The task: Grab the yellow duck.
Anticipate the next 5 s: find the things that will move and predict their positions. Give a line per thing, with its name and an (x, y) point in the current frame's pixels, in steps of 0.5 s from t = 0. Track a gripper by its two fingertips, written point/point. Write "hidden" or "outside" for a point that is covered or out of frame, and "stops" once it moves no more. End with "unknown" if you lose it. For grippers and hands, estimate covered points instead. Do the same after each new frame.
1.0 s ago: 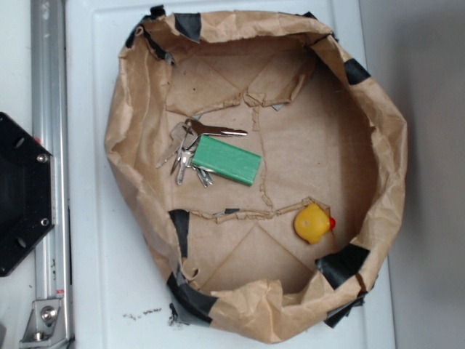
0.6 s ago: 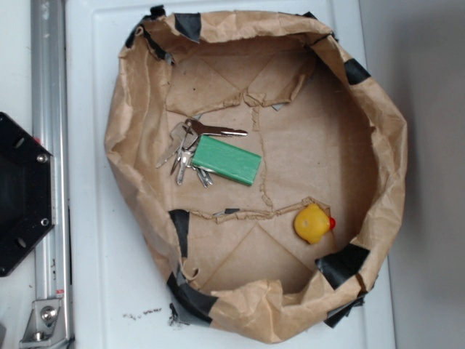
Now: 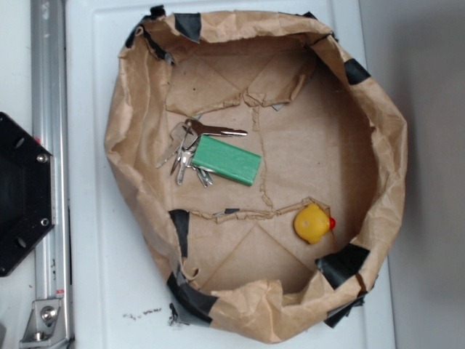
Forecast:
black robot gripper: outside outside outside outside (270, 210)/(267, 118) (292, 217)/(286, 126) (315, 232)/(308, 148) (313, 249)/(310, 167) (307, 263)/(310, 180) (302, 276)/(310, 191) (298, 280)/(314, 196)

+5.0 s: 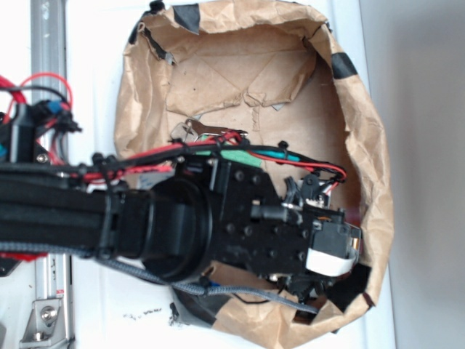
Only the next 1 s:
black robot gripper: (298, 280)/(314, 196) (309, 265)/(322, 196) (300, 237)/(307, 202)

